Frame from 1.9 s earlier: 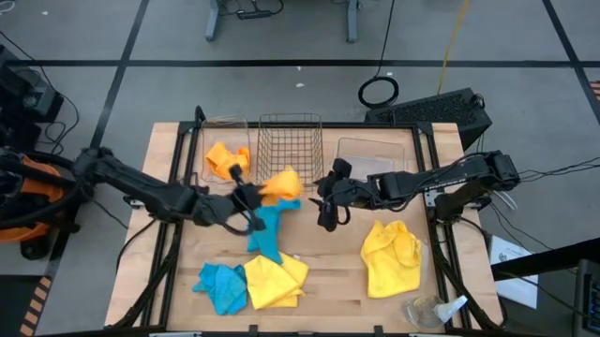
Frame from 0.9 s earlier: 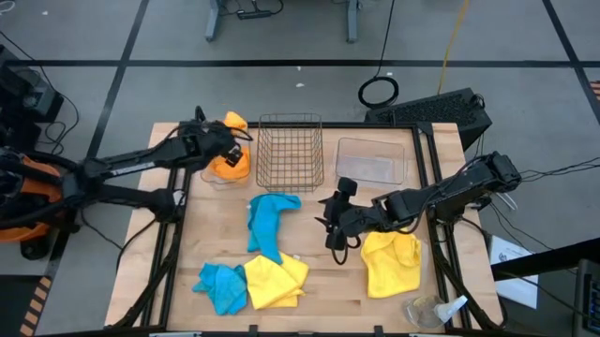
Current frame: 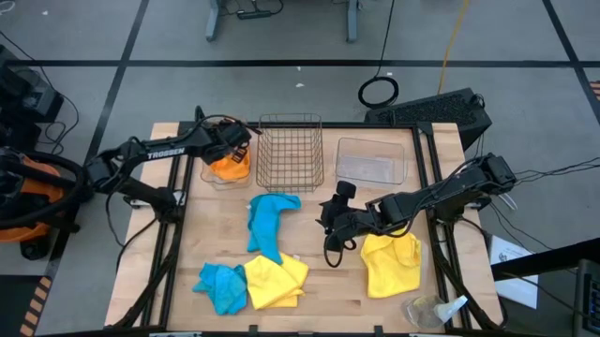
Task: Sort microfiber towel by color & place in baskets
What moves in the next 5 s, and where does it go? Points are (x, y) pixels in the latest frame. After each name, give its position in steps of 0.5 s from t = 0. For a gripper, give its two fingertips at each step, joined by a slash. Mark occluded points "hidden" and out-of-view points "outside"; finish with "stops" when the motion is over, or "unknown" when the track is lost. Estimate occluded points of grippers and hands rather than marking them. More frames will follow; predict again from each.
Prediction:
robot's left gripper: (219, 135)/(225, 139) (220, 131)/(230, 139) (226, 142)/(227, 142) (233, 151)/(234, 151) (230, 148)/(230, 148) (229, 147)/(234, 152) (231, 145)/(232, 145) (240, 155)/(240, 155) (234, 151)/(234, 151) (245, 177)/(246, 178) (252, 236)/(253, 237)
robot's right gripper: (316, 218)/(319, 205) (316, 218)/(319, 205) (316, 218)/(319, 205) (316, 218)/(320, 205) (316, 218)/(319, 205) (316, 218)/(319, 205) (315, 218)/(319, 205) (317, 219)/(320, 205) (317, 219)/(321, 206) (318, 231)/(320, 217) (300, 272)/(301, 258)

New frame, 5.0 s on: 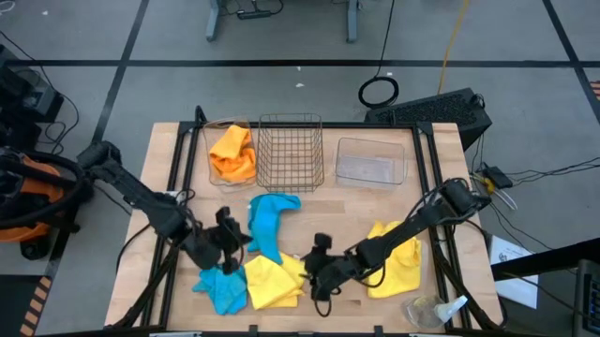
yellow towel: (275, 281) (273, 282) (270, 284) (280, 279) (291, 269) (293, 261) (295, 256) (300, 254) (303, 245) stops
robot's left gripper: (253, 238)/(253, 239) (261, 244)/(261, 245) (262, 240)/(262, 241) (263, 240)/(263, 241) (278, 248)/(278, 250) (286, 237)/(290, 254) (292, 241)/(294, 260) (299, 246)/(299, 256) (300, 244)/(300, 245) (305, 233)/(305, 234) (305, 235)/(305, 236)
robot's right gripper: (299, 274)/(300, 260) (296, 286)/(297, 267) (295, 284)/(295, 270) (303, 273)/(303, 273) (313, 257)/(313, 257) (313, 252)/(313, 252) (314, 250)/(314, 250) (314, 247)/(314, 246) (329, 254)/(331, 236) (310, 256)/(313, 233) (311, 245)/(312, 233)

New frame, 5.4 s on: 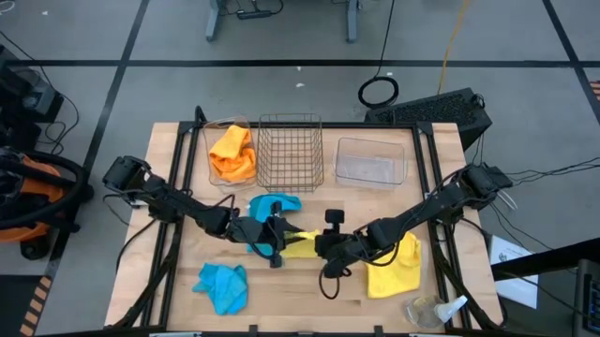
yellow towel: (301, 244) (297, 199) (294, 153) (282, 129) (280, 133) (287, 142) (294, 154) stops
robot's left gripper: (305, 232)/(305, 238) (278, 212)/(280, 228) (267, 211)/(268, 227) (268, 210)/(270, 226) (268, 210)/(270, 226) (268, 211)/(270, 227) (268, 213)/(270, 228) (268, 213)/(269, 228) (268, 213)/(269, 228) (274, 216)/(276, 231) (276, 218)/(278, 233)
robot's right gripper: (314, 241)/(315, 239) (325, 213)/(325, 212) (311, 163)/(311, 163) (296, 128)/(296, 127) (291, 139)/(292, 138) (296, 144)/(299, 140) (296, 140)/(305, 131) (304, 145)/(311, 135) (344, 198)/(347, 191) (377, 246)/(385, 234) (393, 234)/(400, 220)

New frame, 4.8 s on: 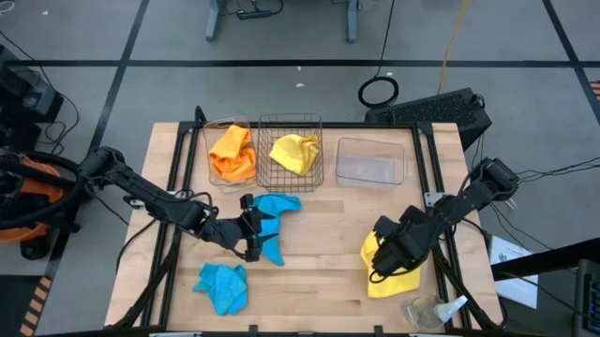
yellow towel: (392, 259) (391, 261) (388, 271) (364, 257) (345, 241) (344, 240) (344, 239) (344, 238) (345, 237) (339, 240) (330, 243)
robot's left gripper: (276, 217)/(278, 233) (276, 218)/(278, 233) (276, 217)/(278, 233) (277, 211)/(280, 227) (291, 217)/(293, 232) (298, 227)/(298, 243) (297, 229)/(297, 245) (297, 229)/(297, 245) (297, 229)/(297, 245) (305, 234)/(304, 250) (311, 237)/(311, 253)
robot's right gripper: (391, 239)/(401, 224) (392, 236)/(394, 227) (388, 240)/(388, 240) (369, 234)/(369, 234) (352, 225)/(352, 225) (360, 254)/(361, 250) (349, 271)/(354, 255) (336, 271)/(341, 247) (342, 264)/(343, 256) (344, 251)/(344, 251) (334, 231)/(334, 231)

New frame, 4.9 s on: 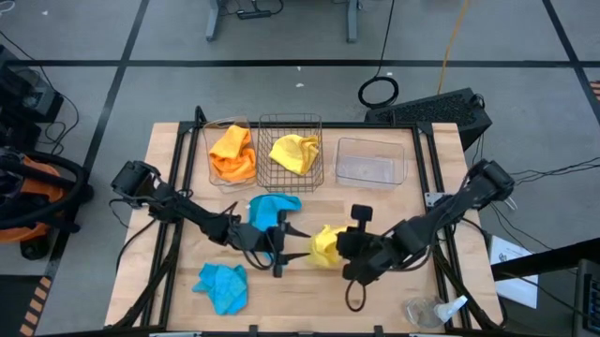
yellow towel: (331, 245) (326, 234) (324, 227) (317, 229) (327, 219) (318, 230) (317, 232) (320, 228) (319, 226) (319, 221) (327, 210)
robot's left gripper: (311, 237)/(310, 254) (312, 236)/(311, 253) (309, 243)/(309, 244) (305, 254)/(305, 255) (292, 264)/(287, 278) (301, 225)/(302, 241) (301, 237)/(301, 238) (298, 257)/(298, 257) (288, 259)/(285, 270) (274, 259)/(271, 278) (270, 266)/(265, 286)
robot's right gripper: (335, 235)/(335, 235) (328, 227)/(328, 227) (320, 223)/(320, 223) (322, 208)/(322, 208) (330, 204)/(330, 204) (320, 220)/(320, 220) (320, 218)/(320, 218) (332, 196)/(332, 196) (342, 187)/(342, 187) (343, 187)/(343, 187) (346, 181)/(346, 181)

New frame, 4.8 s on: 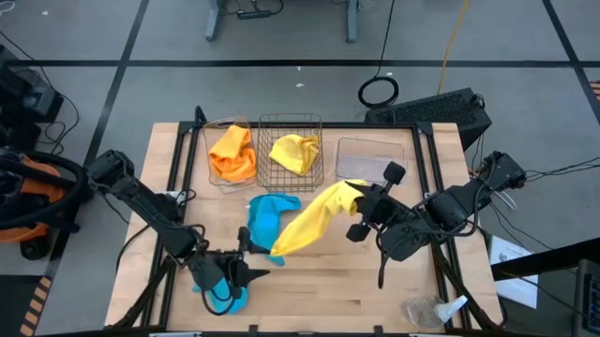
yellow towel: (319, 217) (338, 199) (306, 260) (312, 254) (318, 248) (300, 228) (308, 268) (302, 262) (308, 258) (312, 249) (306, 250)
robot's left gripper: (272, 254)/(269, 272) (273, 236)/(276, 257) (302, 239)/(299, 260) (309, 244)/(309, 245) (305, 234)/(305, 235) (305, 228)/(305, 228) (306, 253)/(306, 254) (302, 271)/(302, 271) (304, 256)/(304, 260) (304, 245)/(301, 268) (303, 237)/(304, 255)
robot's right gripper: (345, 183)/(346, 182) (340, 190)/(340, 190) (317, 229)/(317, 229) (312, 234)/(312, 234) (345, 248)/(349, 234) (343, 259)/(351, 237) (325, 256)/(330, 237) (302, 270)/(301, 247) (311, 256)/(311, 255) (317, 245)/(317, 244) (309, 245)/(309, 244)

